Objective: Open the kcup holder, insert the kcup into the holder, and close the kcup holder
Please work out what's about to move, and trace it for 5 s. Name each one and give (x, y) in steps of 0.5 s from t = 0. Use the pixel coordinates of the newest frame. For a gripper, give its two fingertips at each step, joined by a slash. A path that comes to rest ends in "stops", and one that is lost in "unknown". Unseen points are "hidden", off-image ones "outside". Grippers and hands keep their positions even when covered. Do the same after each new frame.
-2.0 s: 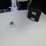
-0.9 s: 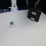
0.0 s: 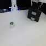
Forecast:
black k-cup holder drawer with silver handle: (34, 12) (34, 12) (34, 12) (34, 12) (34, 12) (34, 13) (34, 14) (34, 16) (33, 17) (33, 17) (33, 17)
white robot gripper with teal fingertips: (32, 8)/(38, 10) (31, 10)/(37, 12) (31, 13)/(36, 15) (30, 14)/(36, 16) (31, 15)/(36, 16) (31, 15)/(35, 17) (30, 18)/(35, 20) (29, 20)/(35, 22) (28, 23)/(34, 26) (28, 23)/(34, 27) (26, 22)/(34, 27)

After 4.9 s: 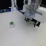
white robot gripper with teal fingertips: (27, 22)/(34, 27) (24, 20)/(30, 27) (22, 18)/(26, 25) (19, 18)/(22, 25) (17, 18)/(18, 25) (15, 18)/(16, 26) (13, 19)/(14, 26) (12, 20)/(13, 27) (12, 22)/(13, 28) (12, 23)/(13, 29) (12, 24)/(13, 28)

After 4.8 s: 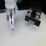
white k-cup with green lid: hidden hidden (13, 21) (17, 14) (21, 10) (24, 9) (26, 9) (28, 9) (30, 9) (33, 9) (33, 11)
white robot gripper with teal fingertips: (12, 24)/(13, 29) (12, 23)/(13, 27) (13, 20)/(14, 23) (16, 14)/(18, 17) (20, 10)/(22, 12) (23, 8)/(26, 10) (25, 8)/(28, 10) (27, 9)/(30, 11) (29, 8)/(33, 10) (31, 9)/(35, 10) (31, 10)/(35, 11)

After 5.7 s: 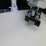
white k-cup with green lid: (33, 12) (34, 12) (34, 12) (34, 11) (34, 11) (34, 12) (34, 13) (34, 14) (33, 15) stops
white robot gripper with teal fingertips: (32, 12)/(36, 13) (32, 12)/(36, 13) (32, 11)/(36, 13) (32, 11)/(36, 12) (32, 11)/(37, 12) (32, 12)/(36, 13) (32, 13)/(36, 14) (32, 14)/(36, 15) (31, 13)/(37, 15) (30, 13)/(37, 15) (29, 12)/(37, 14)

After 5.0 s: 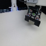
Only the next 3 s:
black k-cup holder drawer with silver handle: (33, 17) (33, 17) (33, 17) (33, 17) (33, 16) (34, 15) (34, 13)
white robot gripper with teal fingertips: (29, 12)/(37, 14) (27, 16)/(35, 18) (26, 20)/(35, 23) (28, 23)/(35, 25) (29, 24)/(36, 24) (30, 23)/(37, 22) (32, 19)/(37, 19)

